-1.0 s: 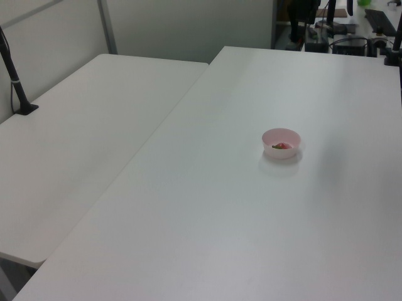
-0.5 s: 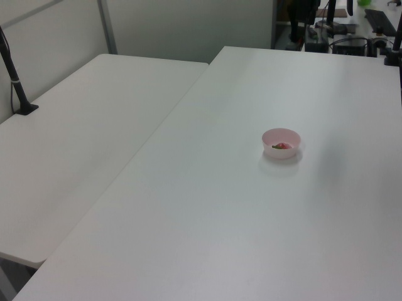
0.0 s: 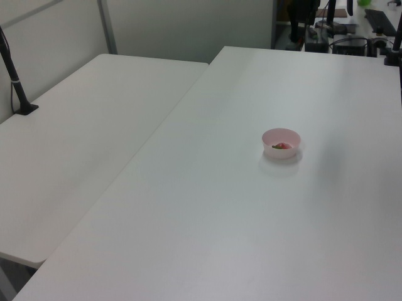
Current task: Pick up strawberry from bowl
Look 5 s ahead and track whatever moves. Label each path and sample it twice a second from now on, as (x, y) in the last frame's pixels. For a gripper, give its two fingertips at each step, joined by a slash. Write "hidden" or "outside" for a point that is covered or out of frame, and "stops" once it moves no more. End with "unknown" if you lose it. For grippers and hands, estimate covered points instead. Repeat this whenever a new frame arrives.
red strawberry: (283, 148) (283, 148) (283, 148) (283, 148) (283, 148) (282, 147) (281, 142) (304, 107) (319, 109) (317, 115) (318, 120)
gripper: (310, 26)/(301, 36) (305, 45)/(312, 56) (291, 87)/(304, 97) (280, 125)/(288, 134) (280, 136)/(287, 146) (280, 146)/(286, 155) (280, 142)/(284, 148) (301, 108)/(304, 113) (318, 110)/(320, 116) (319, 115)/(320, 120) (318, 106)/(319, 118)

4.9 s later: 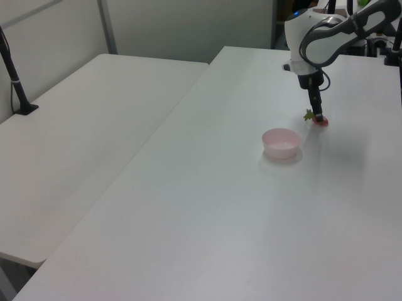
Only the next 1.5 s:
gripper: (319, 111)/(321, 122) (315, 74)/(314, 87) (317, 41)/(308, 54) (311, 28)/(300, 39)

